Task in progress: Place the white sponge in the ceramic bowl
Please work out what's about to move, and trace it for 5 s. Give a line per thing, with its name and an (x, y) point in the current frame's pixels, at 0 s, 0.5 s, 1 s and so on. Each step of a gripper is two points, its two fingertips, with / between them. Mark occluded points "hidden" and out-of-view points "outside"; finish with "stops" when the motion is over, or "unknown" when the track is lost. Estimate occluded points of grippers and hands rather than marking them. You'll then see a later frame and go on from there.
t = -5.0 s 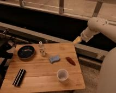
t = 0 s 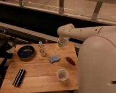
robot's right gripper: (55, 52)/(64, 46) (54, 55)/(63, 48) (53, 56)/(62, 50) (53, 57)/(62, 51) (53, 59)/(61, 52) (52, 59)/(61, 53) (51, 58)/(59, 53) (52, 59)/(59, 54) (52, 59)/(59, 54) (52, 59)/(59, 54) (53, 60)/(60, 56)

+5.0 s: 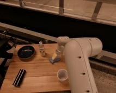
light blue sponge: (55, 60) (54, 59) (54, 59) (53, 58) (52, 58) (52, 57) (51, 57) (50, 56) (50, 56) (47, 54) (43, 52)
robot's right gripper: (53, 60)/(60, 56) (55, 59)/(59, 57) (56, 58)/(58, 57) (55, 59)/(59, 56) (56, 58)/(58, 56) (56, 57)/(57, 56) (54, 57)/(58, 54) (54, 56)/(57, 54) (52, 53)/(53, 52) (49, 51)/(50, 50) (46, 49)/(46, 48)

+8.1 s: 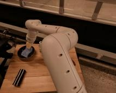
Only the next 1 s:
light blue sponge: (27, 52) (25, 50) (25, 47)
robot's right gripper: (28, 48)/(29, 48) (27, 46)/(28, 46) (27, 44)/(28, 43)

